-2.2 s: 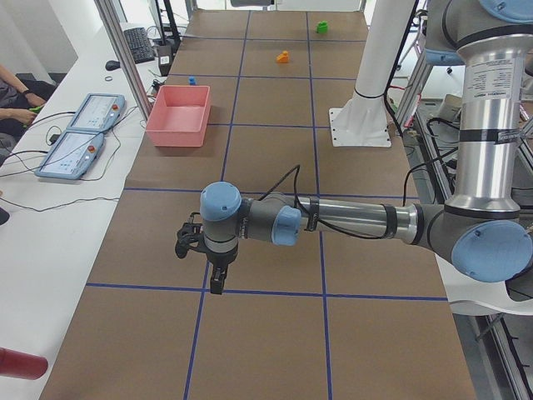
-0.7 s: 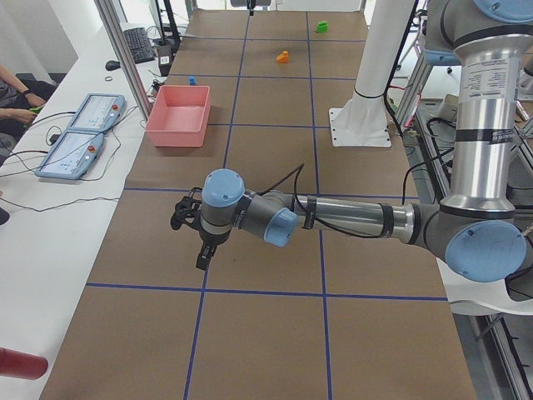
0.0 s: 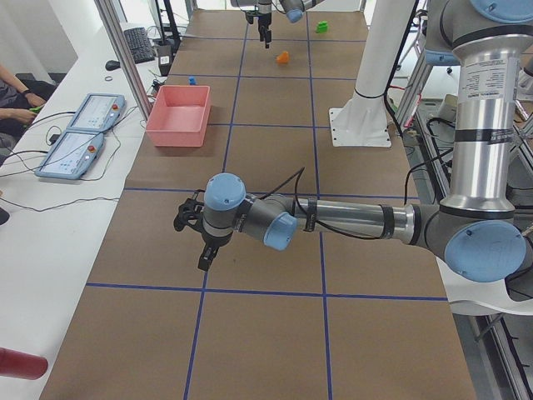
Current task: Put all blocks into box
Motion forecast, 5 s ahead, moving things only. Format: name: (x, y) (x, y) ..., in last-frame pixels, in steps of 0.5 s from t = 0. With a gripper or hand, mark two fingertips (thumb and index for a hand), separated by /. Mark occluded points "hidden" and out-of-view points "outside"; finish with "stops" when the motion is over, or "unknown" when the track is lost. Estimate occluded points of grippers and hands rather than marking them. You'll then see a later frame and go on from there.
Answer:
orange block: (282, 57) (282, 57) (282, 57) (281, 55) (279, 52) (273, 46) (256, 35) (245, 30) (233, 26) (225, 22) (219, 19)
robot's left gripper: (206, 265)/(219, 240) (206, 265)/(219, 239) (205, 264)/(218, 238) (205, 264)/(218, 238) (207, 260)/(219, 235) (213, 247)/(226, 223) (230, 215)/(247, 197) (242, 209)/(261, 196) (251, 215)/(270, 203) (253, 223)/(272, 211) (258, 226)/(276, 214)
robot's right gripper: (266, 49)/(262, 42) (276, 58)/(272, 52) (283, 60)/(279, 53) (286, 61)/(283, 54) (287, 61)/(285, 58) (278, 48)/(277, 46) (260, 38)/(259, 36) (246, 33)/(245, 31) (237, 30)/(236, 28) (228, 27)/(226, 25) (222, 24)/(221, 22)

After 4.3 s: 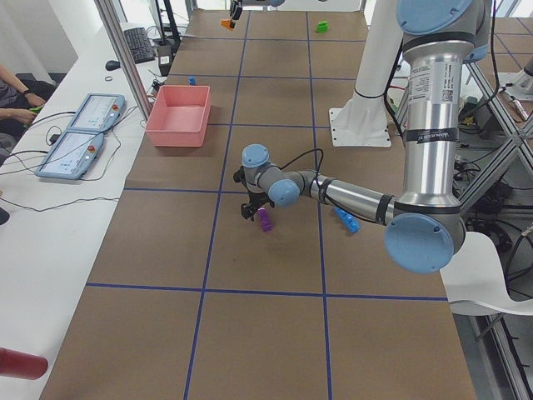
orange block: (227, 24) (222, 20) (217, 17) (206, 27) (192, 50) (178, 73) (183, 103) (185, 120) stops
purple block: (264, 219) (265, 220) (267, 221) (266, 214) (263, 202) (259, 190) (244, 168) (225, 146) (202, 124) (178, 102) (172, 96)
robot's left gripper: (252, 219)/(271, 207) (256, 225)/(275, 213) (259, 227)/(276, 216) (265, 221)/(271, 217) (267, 203)/(273, 198) (260, 196)/(266, 190) (246, 176)/(251, 170) (231, 146)/(235, 139) (204, 114)/(207, 107) (182, 104)/(185, 97) (178, 103)/(180, 97)
robot's right gripper: (231, 28)/(230, 27) (224, 26)/(223, 24) (221, 21)/(219, 19) (213, 22)/(212, 20) (195, 43)/(194, 41) (183, 76)/(182, 73) (183, 94)/(182, 90) (184, 81)/(183, 70) (190, 62)/(190, 51) (190, 60)/(189, 50) (190, 74)/(189, 64)

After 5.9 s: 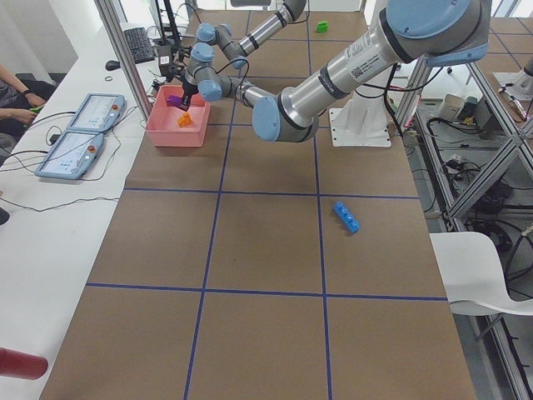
purple block: (176, 102) (181, 113) (187, 124) stops
small blue block: hidden hidden hidden hidden (175, 76) (178, 85) (184, 99) stops
hand on the right: (44, 102)/(41, 106) (28, 89)/(27, 86) (11, 76)/(13, 66) (6, 72)/(10, 61) (4, 71)/(10, 61) (3, 71)/(8, 61) (3, 73)/(6, 70) (3, 73)/(6, 68) (3, 72)/(7, 66) (13, 80)/(15, 76) (26, 90)/(25, 90)
robot's left gripper: (183, 109)/(185, 104) (182, 103)/(187, 90) (179, 95)/(184, 79) (172, 107)/(177, 89) (200, 154)/(208, 136) (256, 189)/(265, 171) (300, 204)/(310, 188) (325, 211)/(337, 196) (336, 217)/(349, 202) (339, 221)/(352, 206) (340, 225)/(353, 210)
robot's right gripper: (191, 86)/(191, 76) (189, 85)/(189, 81) (180, 72)/(180, 68) (167, 58)/(168, 55) (170, 77)/(171, 73) (173, 85)/(174, 80) (172, 83)/(173, 73) (170, 76)/(172, 68) (180, 54)/(182, 46) (208, 35)/(207, 24) (217, 19)/(213, 7)

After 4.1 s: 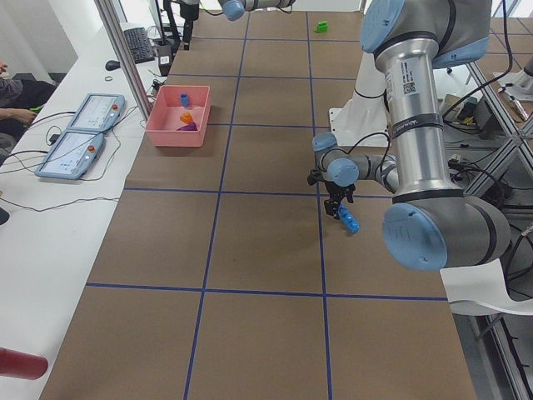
long blue block: (346, 217) (347, 217) (348, 216) (349, 215) (350, 202) (332, 187) (302, 173) (277, 161) (257, 151) (237, 140) (228, 134)
hand on the right: (3, 72)/(7, 66) (16, 82)/(17, 79) (29, 92)/(28, 93) (42, 102)/(38, 106) stops
robot's left gripper: (337, 218)/(350, 203) (340, 222)/(353, 207) (340, 225)/(353, 211) (347, 219)/(352, 213) (350, 207)/(353, 201) (335, 191)/(338, 184) (304, 179)/(305, 172) (264, 159)/(265, 152) (241, 146)/(242, 139) (233, 141)/(235, 134) (231, 142)/(232, 136)
robot's right gripper: (186, 50)/(188, 41) (211, 31)/(210, 19) (217, 17)/(213, 6) (223, 15)/(218, 4) (234, 14)/(229, 4) (254, 23)/(249, 15) (273, 28)/(269, 21) (293, 28)/(288, 21) (309, 23)/(303, 16) (315, 25)/(309, 18) (318, 29)/(313, 23)

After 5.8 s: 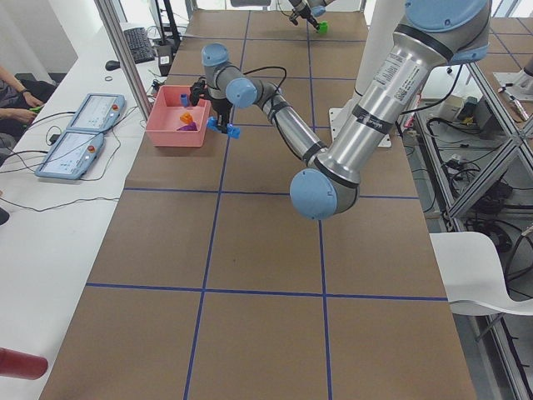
long blue block: (223, 127) (208, 116) (193, 105) (179, 94) (180, 104) (181, 114) (182, 125) hidden hidden hidden (182, 125)
green block: (321, 27) (313, 18) (305, 10) (297, 2) (272, 10) (246, 18) (220, 26) (195, 49) (178, 64) hidden hidden
robot's left gripper: (225, 133)/(227, 127) (211, 107)/(212, 100) (190, 96)/(190, 90) (180, 98)/(181, 92) (179, 98)/(179, 87) (175, 95)/(175, 78) (176, 127)/(181, 113) (182, 172)/(191, 158) (185, 187)/(195, 172) (185, 196)/(195, 181) (192, 208)/(204, 192)
robot's right gripper: (319, 30)/(316, 28) (318, 29)/(316, 27) (313, 18)/(311, 15) (296, 6)/(293, 3) (272, 1)/outside outside (215, 23)/(215, 19) (186, 52)/(186, 48) (173, 66)/(174, 63) (175, 78)/(177, 73) (178, 68)/(181, 61)

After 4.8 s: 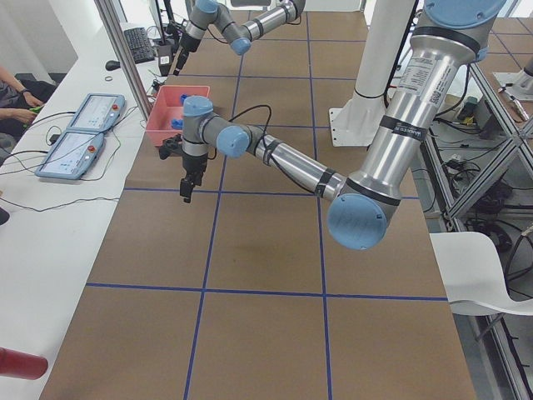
robot's left gripper: (187, 202)/(198, 187) (197, 218)/(210, 202) (199, 237)/(215, 217) (211, 257)/(226, 232) (229, 284)/(240, 255) (229, 297)/(236, 267) stops
robot's right gripper: (175, 74)/(178, 66) (194, 56)/(195, 48) (221, 37)/(217, 28) (238, 20)/(233, 12) (258, 15)/(255, 8) (262, 10)/(260, 4) (263, 6)/(263, 1) (266, 5)/(266, 0) stops

